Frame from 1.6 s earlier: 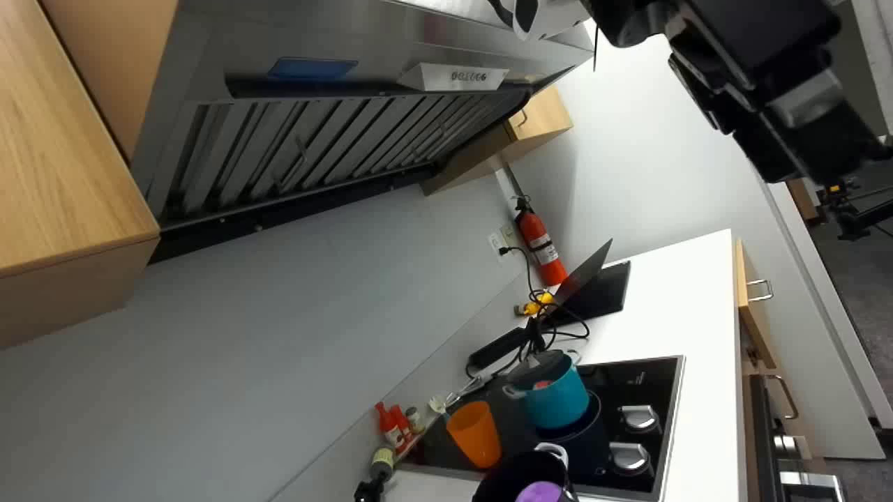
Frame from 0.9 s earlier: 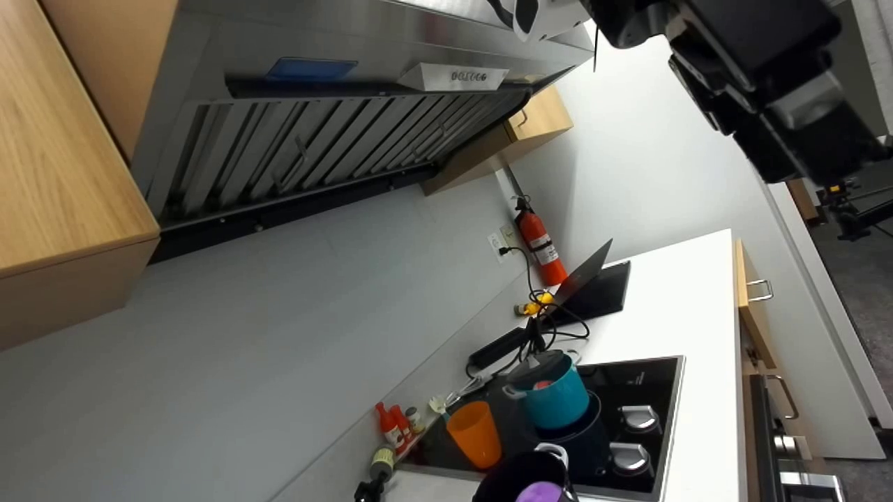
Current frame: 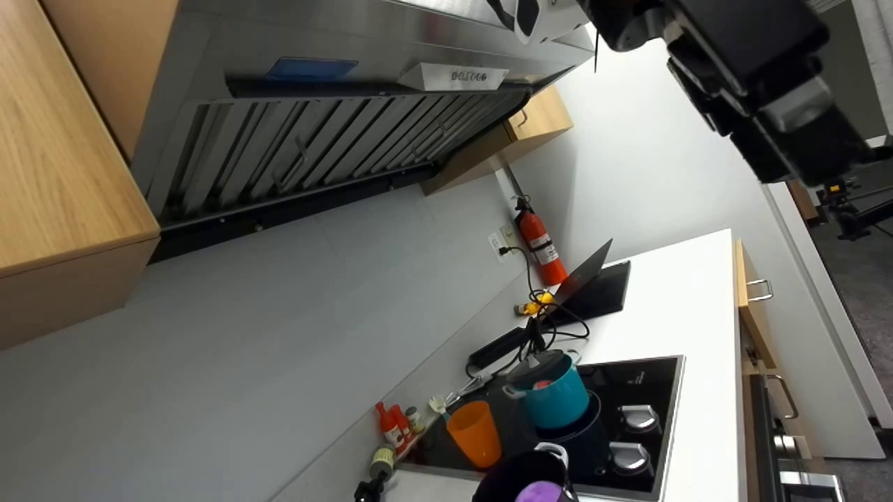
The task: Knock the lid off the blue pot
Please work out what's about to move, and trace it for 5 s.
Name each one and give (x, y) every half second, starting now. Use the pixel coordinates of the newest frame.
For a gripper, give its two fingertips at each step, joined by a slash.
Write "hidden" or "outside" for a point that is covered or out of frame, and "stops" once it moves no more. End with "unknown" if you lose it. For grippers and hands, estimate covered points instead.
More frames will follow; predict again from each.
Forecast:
gripper: (786, 173)/(835, 175) (755, 177)/(771, 190) (808, 208)/(837, 239) (878, 236)/outside (857, 251)/outside (857, 251)/outside (856, 262)/outside (822, 279)/(821, 348) (770, 276)/(739, 334) (752, 280)/(716, 335) (762, 286)/(727, 343)

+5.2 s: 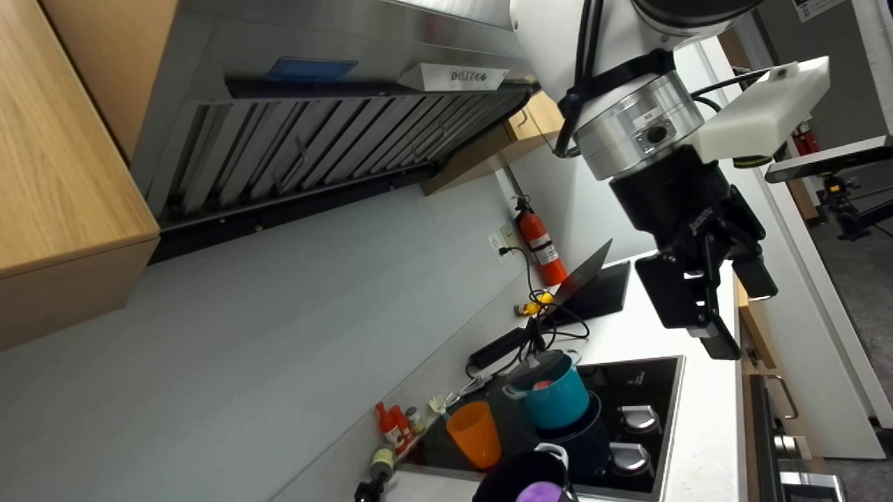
gripper: (764, 294)/(729, 352) (712, 303)/(672, 355) (670, 306)/(630, 353) (643, 311)/(603, 353) (620, 320)/(579, 359) (605, 328)/(563, 368) (603, 328)/(561, 367) (606, 329)/(565, 368) (606, 323)/(566, 358) (590, 343)/(573, 357) (569, 353)/(569, 353)

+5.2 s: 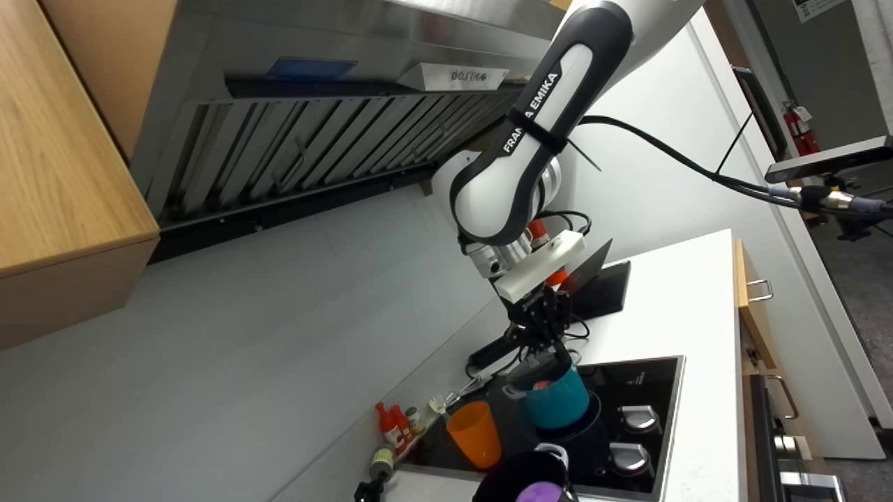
gripper: (567, 358)/(567, 359) (560, 367)/(560, 367) (551, 365)/(551, 365) (542, 359)/(541, 359) (536, 354)/(535, 355) (536, 341)/(536, 342) (532, 340)/(532, 340) (524, 344)/(523, 346) (528, 337)/(509, 360) (527, 332)/(497, 367) (534, 331)/(504, 368)

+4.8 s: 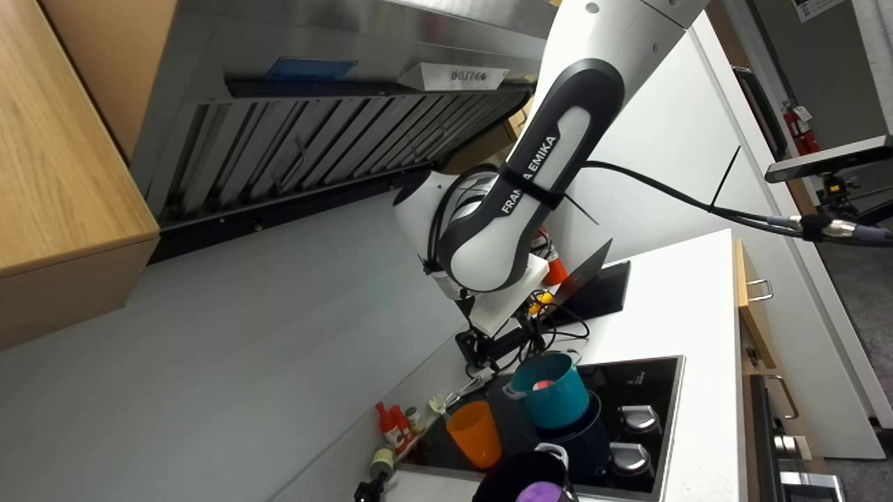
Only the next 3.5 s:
gripper: (529, 331)/(498, 367) (549, 335)/(519, 373) (580, 352)/(547, 394) (599, 350)/(563, 393) (603, 332)/(562, 376) (610, 310)/(566, 354) (621, 283)/(575, 324) (624, 279)/(578, 319)

